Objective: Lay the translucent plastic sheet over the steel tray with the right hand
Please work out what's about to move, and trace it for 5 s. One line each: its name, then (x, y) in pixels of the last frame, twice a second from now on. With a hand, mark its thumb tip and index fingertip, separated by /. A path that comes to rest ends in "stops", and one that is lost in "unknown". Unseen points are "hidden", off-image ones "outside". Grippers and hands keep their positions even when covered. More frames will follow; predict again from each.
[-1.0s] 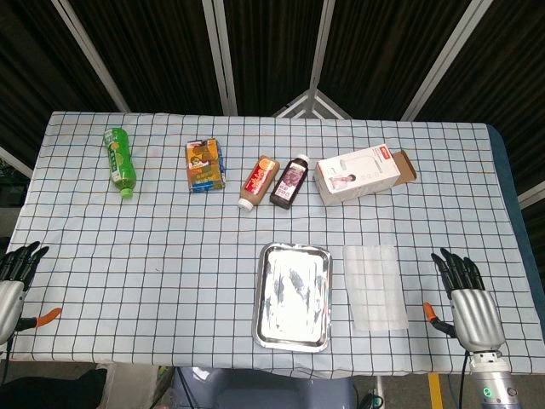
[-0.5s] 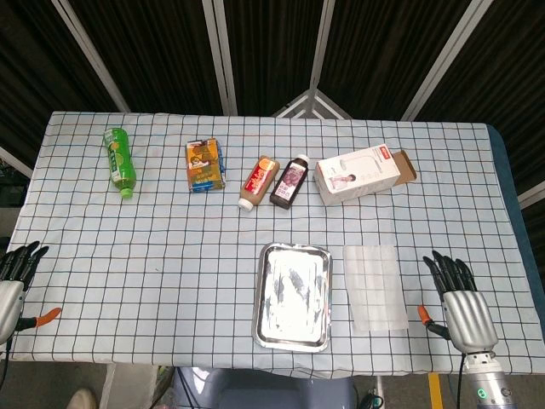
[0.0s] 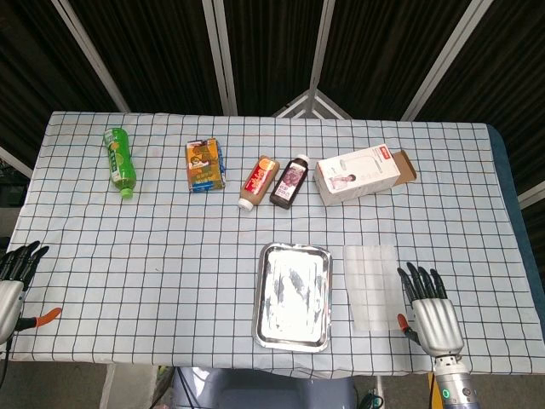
translucent plastic sheet: (375, 288) (375, 288) (375, 288) (374, 287) (371, 281) (365, 272) (348, 273) (315, 294) (299, 300) stops
right robot hand: (399, 314)/(398, 268) (404, 325)/(406, 280) (406, 332)/(408, 289) (402, 327)/(403, 287) (394, 321)/(395, 298) (386, 312)/(388, 310) (372, 311)/(374, 309) (345, 329)/(348, 326) (331, 334)/(333, 331) (327, 334)/(329, 331) (325, 333)/(313, 304)

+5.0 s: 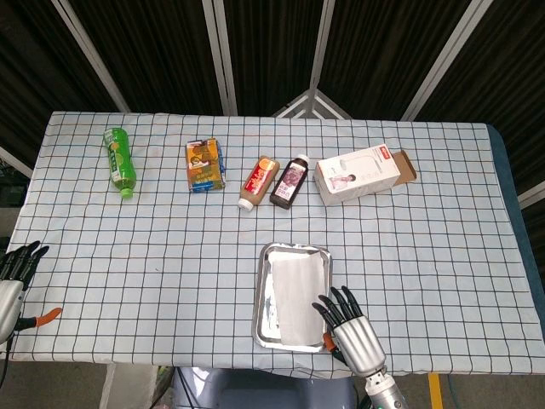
right robot hand: (325, 333)/(313, 304) (332, 331)/(320, 293) (370, 317)/(357, 278) (373, 327)/(351, 291) (359, 336)/(327, 300) (330, 330)/(298, 297) (318, 334)/(287, 304) (319, 334)/(292, 306) (318, 337)/(293, 307) (315, 338)/(292, 306) (309, 331)/(287, 297)

